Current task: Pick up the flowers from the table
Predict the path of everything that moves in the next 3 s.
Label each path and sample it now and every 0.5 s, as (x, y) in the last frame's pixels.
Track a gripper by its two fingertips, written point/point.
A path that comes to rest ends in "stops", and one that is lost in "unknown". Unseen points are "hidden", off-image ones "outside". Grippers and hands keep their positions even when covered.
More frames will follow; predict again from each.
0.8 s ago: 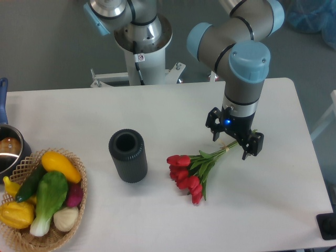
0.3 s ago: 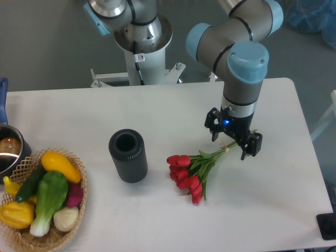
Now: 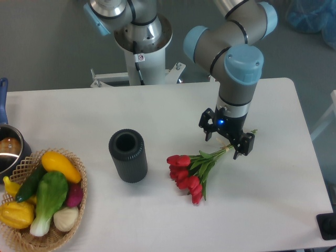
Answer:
bouquet of red tulips: (201, 166) (201, 166) (201, 166) (201, 166) (201, 166) (203, 163) (210, 162)
gripper: (235, 157)/(209, 140) (227, 155)/(202, 138) (216, 156)/(194, 138) (206, 164)/(186, 145) (206, 169)/(186, 150) (197, 161)/(196, 160) (208, 158)/(208, 158)

